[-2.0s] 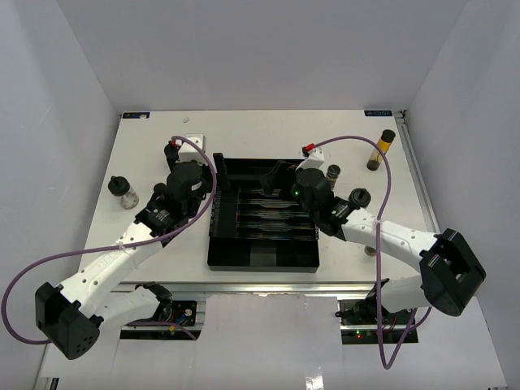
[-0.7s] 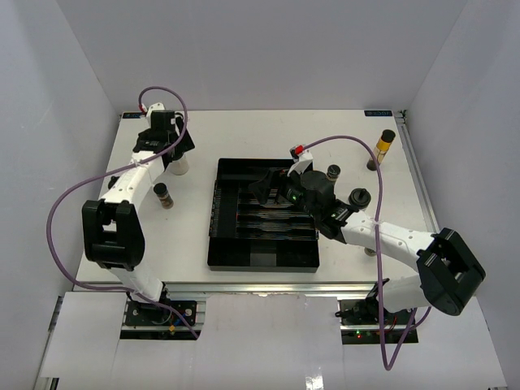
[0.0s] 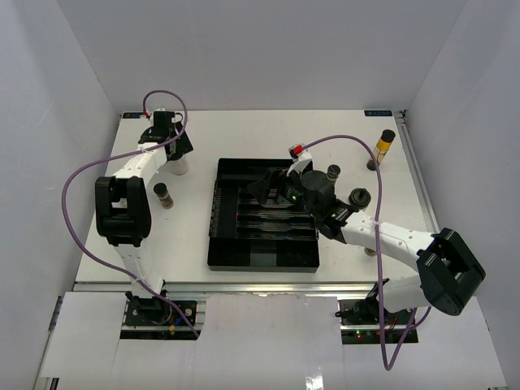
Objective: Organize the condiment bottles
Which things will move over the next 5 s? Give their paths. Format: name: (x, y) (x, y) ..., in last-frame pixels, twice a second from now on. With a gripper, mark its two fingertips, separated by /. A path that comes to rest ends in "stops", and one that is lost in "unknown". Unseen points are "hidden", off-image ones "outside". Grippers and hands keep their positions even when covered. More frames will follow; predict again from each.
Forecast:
black-capped bottle of white powder: (176, 159) (177, 157) (179, 154) (214, 150) (230, 162) stops
robot's left gripper: (165, 158)/(185, 149) (166, 156)/(183, 150) (166, 149)/(183, 143) (213, 144)/(232, 142) (221, 157)/(239, 157) (219, 161)/(240, 161) (212, 149)/(236, 148) (113, 159)/(132, 141) (101, 195)/(116, 175) (108, 197)/(123, 177) (114, 201)/(127, 186)
robot's right gripper: (248, 185)/(267, 180) (248, 185)/(266, 180) (248, 185)/(266, 180) (259, 186)/(278, 182) (264, 183)/(283, 180) stops

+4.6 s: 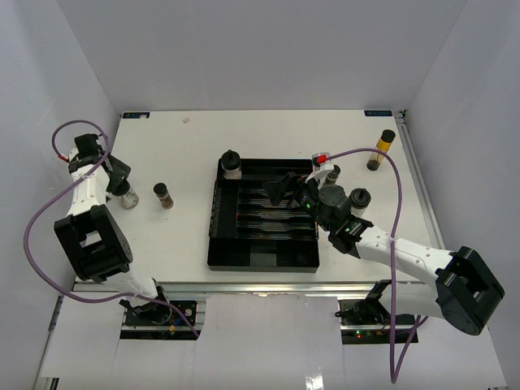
black-capped clear bottle with brown bits: (123, 193) (122, 192) (158, 170) (240, 128) (260, 154) (260, 164) stops
robot's left gripper: (109, 198)/(124, 178) (115, 201)/(127, 186) (127, 174)/(144, 161) (228, 125)/(249, 123) (249, 151)/(269, 153) (250, 161)/(269, 163) (248, 161)/(271, 164) (234, 148)/(261, 150) (191, 172)/(221, 171) (179, 182)/(209, 179) (176, 188)/(206, 184)
robot's right gripper: (264, 183)/(283, 180) (263, 183)/(283, 180) (263, 183)/(283, 180) (280, 186)/(300, 186) (294, 184)/(313, 188) (294, 184)/(313, 188) (294, 185)/(312, 189) (338, 158)/(364, 167) (354, 188)/(379, 196) (349, 196)/(374, 203) (352, 196)/(371, 200)

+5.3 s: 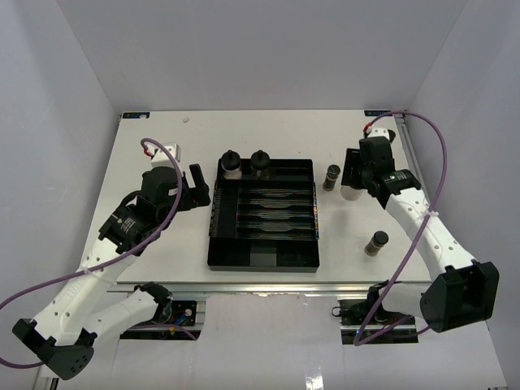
black-capped bottle of beige grains: (354, 184) (317, 162) (291, 162) (286, 165) stops
small brown spice jar: hidden hidden hidden hidden hidden (163, 196) (163, 196) (163, 196) (163, 196) (164, 195) (178, 192)
robot's left gripper: (177, 191)/(206, 187) (176, 191)/(205, 188) (175, 190)/(205, 187) (179, 192)/(208, 188) (182, 193)/(210, 188) (153, 192)/(178, 181) (148, 199)/(169, 187) (148, 198)/(167, 187) (150, 196)/(166, 187) (155, 195)/(166, 188) (171, 186)/(183, 182)
robot's right gripper: (346, 176)/(366, 178) (310, 151)/(329, 149) (283, 157)/(300, 153) (278, 159)/(294, 155) (278, 159)/(300, 153) (301, 138)/(328, 134) (304, 155)/(330, 150) (305, 157)/(331, 152) stops

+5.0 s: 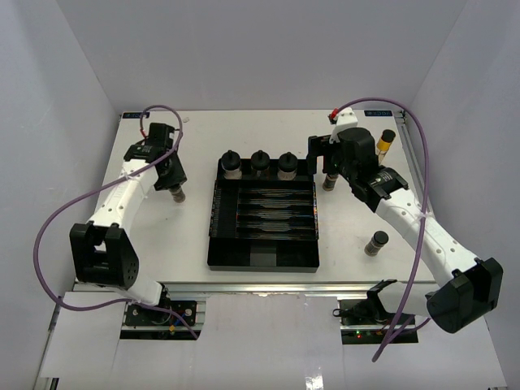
small brown spice jar: (175, 190) (216, 213) (237, 235) (236, 245) (234, 250) stops
small spice jar with shiny lid: (331, 177) (331, 177) (331, 177) (331, 177) (331, 177) (331, 177) (332, 177) (332, 177) (334, 179) (307, 190) (288, 234)
robot's left gripper: (168, 187)/(181, 183) (208, 200)/(223, 200) (228, 228)/(243, 231) (229, 239)/(243, 241) (226, 243)/(240, 245) (219, 242)/(247, 245) (220, 222)/(250, 224) (208, 219)/(238, 219) (208, 219)/(238, 219) (215, 209)/(245, 209) (212, 208)/(243, 207)
robot's right gripper: (308, 157)/(334, 152) (313, 163)/(341, 159) (317, 170)/(344, 166) (318, 170)/(346, 166) (320, 172)/(348, 168) (323, 177)/(351, 175) (327, 177)/(351, 177) (323, 172)/(342, 171) (328, 172)/(339, 171) (299, 191)/(311, 186) (279, 236)/(287, 227)

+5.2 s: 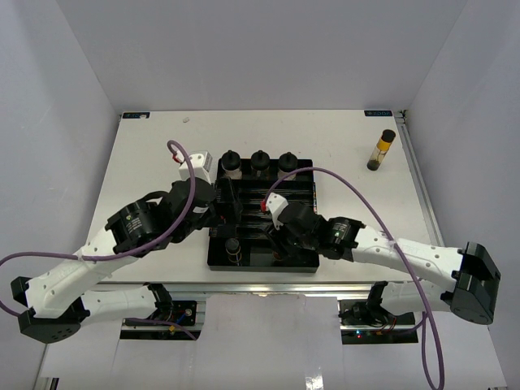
small spice jar with shiny lid: (281, 249) (266, 249) (261, 249) stops
robot's left gripper: (210, 207)/(241, 206) (196, 206)/(226, 203) (193, 207)/(223, 204) (193, 208)/(223, 204) (193, 208)/(223, 204) (196, 206)/(226, 203) (192, 207)/(222, 204) (199, 208)/(229, 206) (199, 207)/(229, 206) (197, 207)/(227, 205) (194, 205)/(224, 203)
robot's right gripper: (273, 247)/(281, 238) (260, 249)/(268, 240) (254, 245)/(262, 236) (249, 246)/(261, 233) (268, 212)/(287, 202) (364, 193)/(389, 203) (368, 220)/(390, 231) (369, 225)/(388, 236) (369, 227)/(385, 237) (370, 230)/(382, 237) (369, 230)/(380, 236)

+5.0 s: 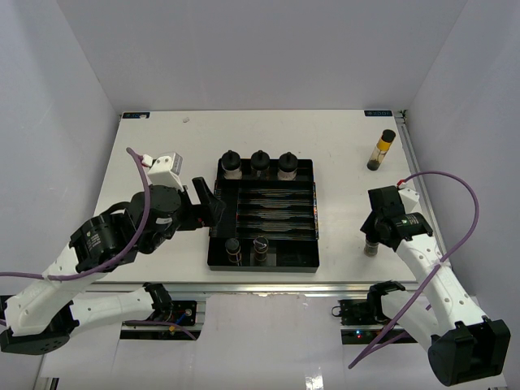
small spice jar with black lid: (373, 244) (369, 243) (360, 239) (328, 242) (296, 246) stops
robot's left gripper: (194, 205)/(224, 203) (192, 205)/(222, 203) (189, 206)/(218, 203) (197, 206)/(227, 203) (194, 204)/(225, 201) (194, 204)/(224, 200) (194, 204)/(224, 200) (203, 204)/(233, 202) (213, 200)/(244, 201) (213, 197)/(243, 198) (211, 194)/(241, 195)
robot's right gripper: (369, 230)/(380, 236) (365, 236)/(380, 244) (359, 223)/(371, 228) (297, 219)/(308, 214) (283, 244)/(293, 238) (286, 249)/(298, 242) (287, 236)/(308, 227) (357, 149)/(382, 153) (378, 134)/(402, 140) (376, 127)/(399, 133) (373, 136)/(394, 140)

